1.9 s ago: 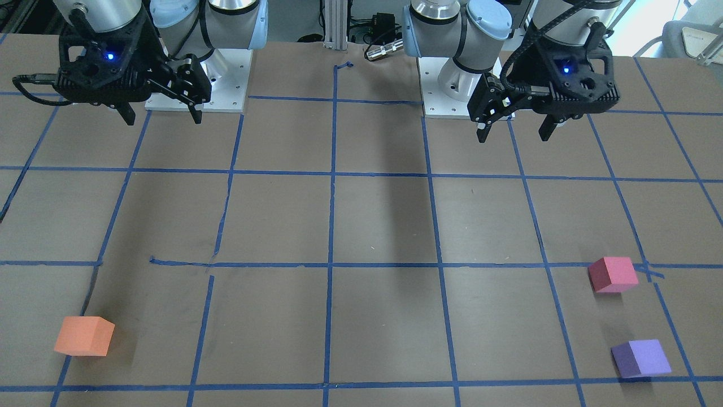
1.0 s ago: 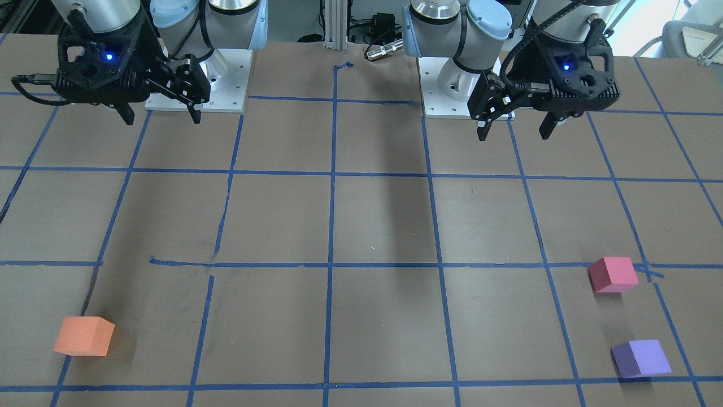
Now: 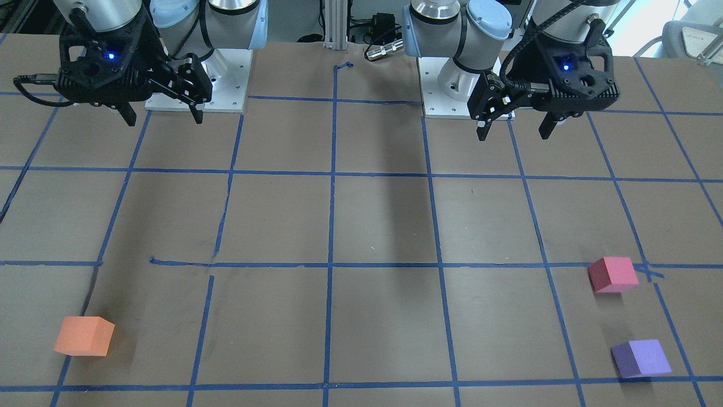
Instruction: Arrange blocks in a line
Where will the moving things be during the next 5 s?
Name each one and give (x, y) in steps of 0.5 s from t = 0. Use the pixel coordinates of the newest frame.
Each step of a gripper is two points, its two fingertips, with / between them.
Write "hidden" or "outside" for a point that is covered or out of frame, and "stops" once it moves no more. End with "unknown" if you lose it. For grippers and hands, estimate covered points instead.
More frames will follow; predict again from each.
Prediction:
orange block: (85, 336) (85, 336) (85, 336) (85, 336) (85, 336) (85, 336) (85, 336) (123, 328) (165, 319) (207, 310) (288, 304)
robot's right gripper: (198, 120)/(137, 122) (194, 127)/(134, 128) (146, 169)/(85, 172) (102, 249)/(40, 255) (87, 306)/(30, 311) (93, 334)/(40, 337) (101, 338)/(50, 340) (100, 338)/(61, 340) (113, 329)/(81, 330) (210, 311)/(180, 307) (311, 301)/(283, 297)

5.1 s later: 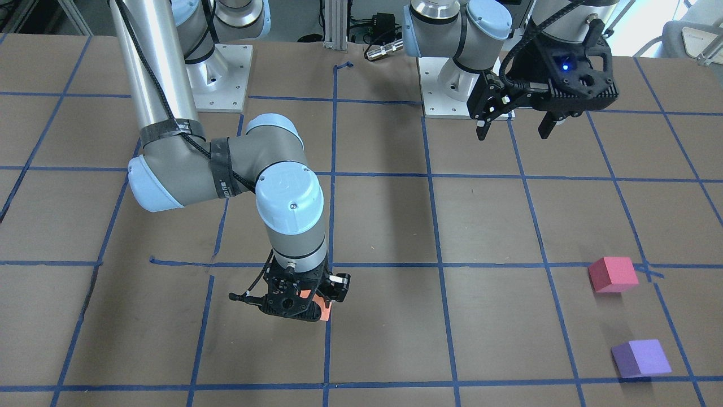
orange block: (312, 303) (345, 302) (382, 303) (412, 300) (430, 298) stops
robot's left gripper: (538, 136)/(482, 137) (538, 136)/(482, 137) (538, 136)/(482, 137) (538, 135)/(482, 136) (538, 135)/(482, 136) (538, 135)/(482, 136) (538, 135)/(482, 136) (539, 135)/(482, 136) (538, 135)/(482, 137) (534, 165)/(478, 166) (512, 245)/(456, 245)
robot's right gripper: (324, 301)/(296, 297) (360, 300)/(333, 295) (407, 306)/(380, 302) (428, 303)/(401, 300) (439, 297)/(412, 295) (453, 297)/(410, 294) (443, 296)/(397, 293) (375, 287)/(325, 291) (258, 243)/(204, 251) (186, 174)/(126, 182) (185, 136)/(124, 142)

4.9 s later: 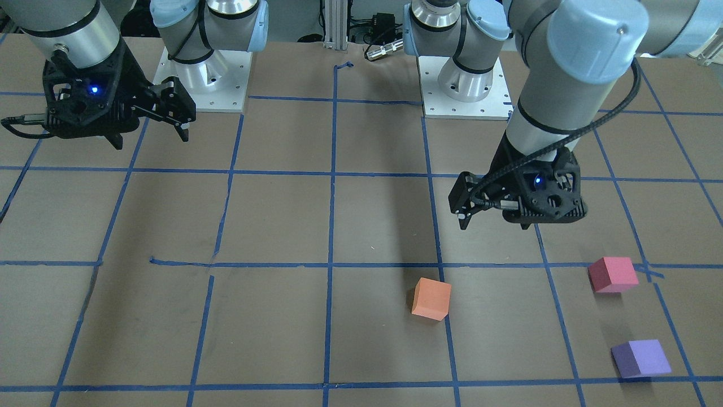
orange block: (430, 298) (430, 298) (430, 298) (430, 298) (430, 298) (431, 299) (432, 299) (432, 299) (470, 311) (520, 323) (585, 316)
robot's left gripper: (520, 221)/(464, 222) (494, 291)/(439, 289) (463, 309)/(414, 303) (459, 304)/(415, 292) (455, 303)/(413, 289) (452, 304)/(411, 290) (448, 305)/(413, 293) (443, 304)/(419, 296) (458, 318)/(432, 311) (535, 318)/(506, 318) (606, 312)/(579, 315)

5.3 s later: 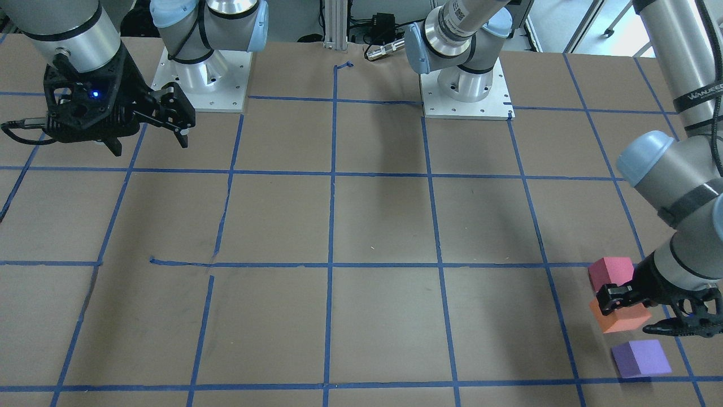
orange block: (620, 313) (637, 315) (645, 316) (646, 318) (645, 318) (638, 318) (631, 317) (627, 315) stops
robot's left gripper: (630, 308)/(603, 311) (649, 308)/(624, 309) (660, 314)/(634, 316) (657, 315)/(631, 316) (657, 317)/(631, 317) (644, 316)/(620, 316) (638, 316)/(615, 316) (639, 315)/(616, 315) (635, 311)/(612, 312) (634, 310)/(612, 311) (650, 310)/(611, 311)

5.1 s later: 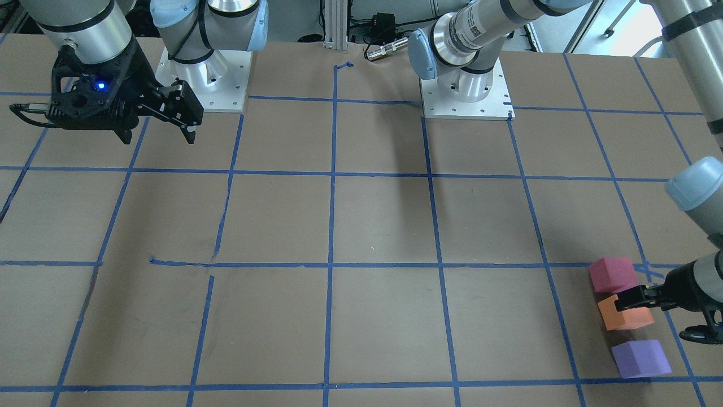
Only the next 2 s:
robot's left gripper: (656, 306)/(616, 307) (682, 242)/(634, 241) (666, 171)/(613, 170) (559, 178)/(503, 182) (507, 177)/(449, 178)

